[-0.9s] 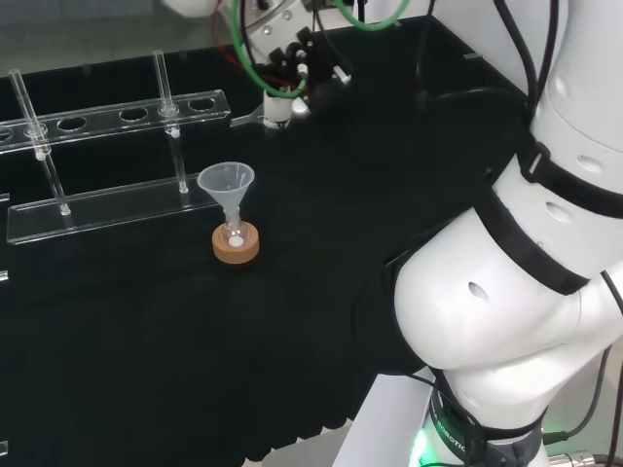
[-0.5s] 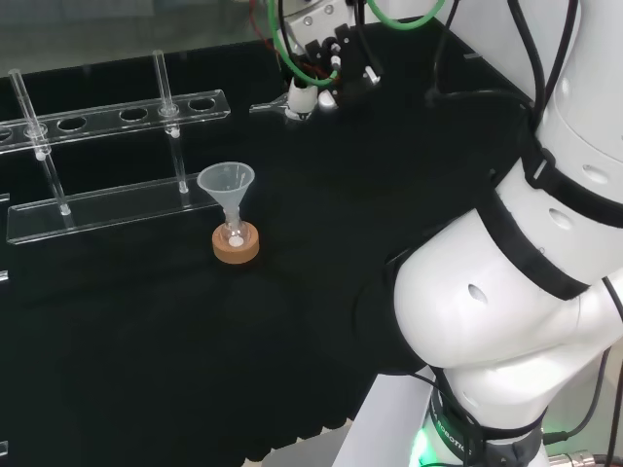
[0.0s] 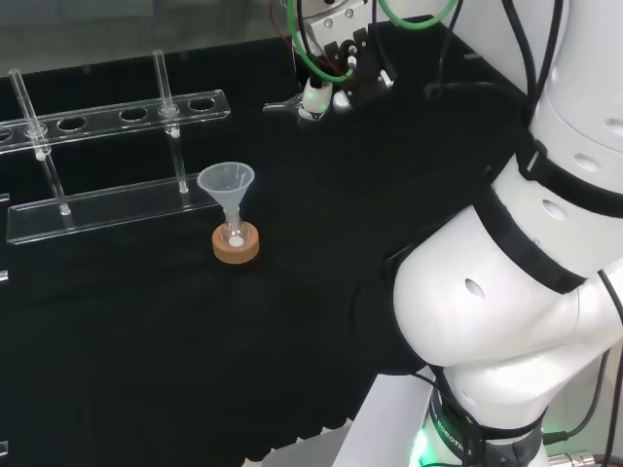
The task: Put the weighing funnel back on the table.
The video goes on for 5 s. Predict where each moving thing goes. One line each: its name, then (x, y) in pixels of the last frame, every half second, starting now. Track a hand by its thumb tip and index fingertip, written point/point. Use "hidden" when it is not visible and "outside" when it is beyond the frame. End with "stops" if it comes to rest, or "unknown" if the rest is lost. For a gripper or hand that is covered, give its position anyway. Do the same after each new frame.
clear glass weighing funnel: (299, 107) (311, 108) (309, 123) (300, 134) (298, 146) (297, 158) (295, 168) (291, 172) stops
five-fingered robot hand: (311, 115)/(311, 101) (322, 115)/(321, 101) (319, 128)/(317, 114) (309, 138)/(306, 124) (307, 149)/(304, 135) (306, 160)/(302, 146) (304, 169)/(299, 155) (300, 172)/(295, 159) (298, 172)/(292, 157) (296, 171)/(290, 155) (295, 170)/(289, 152)

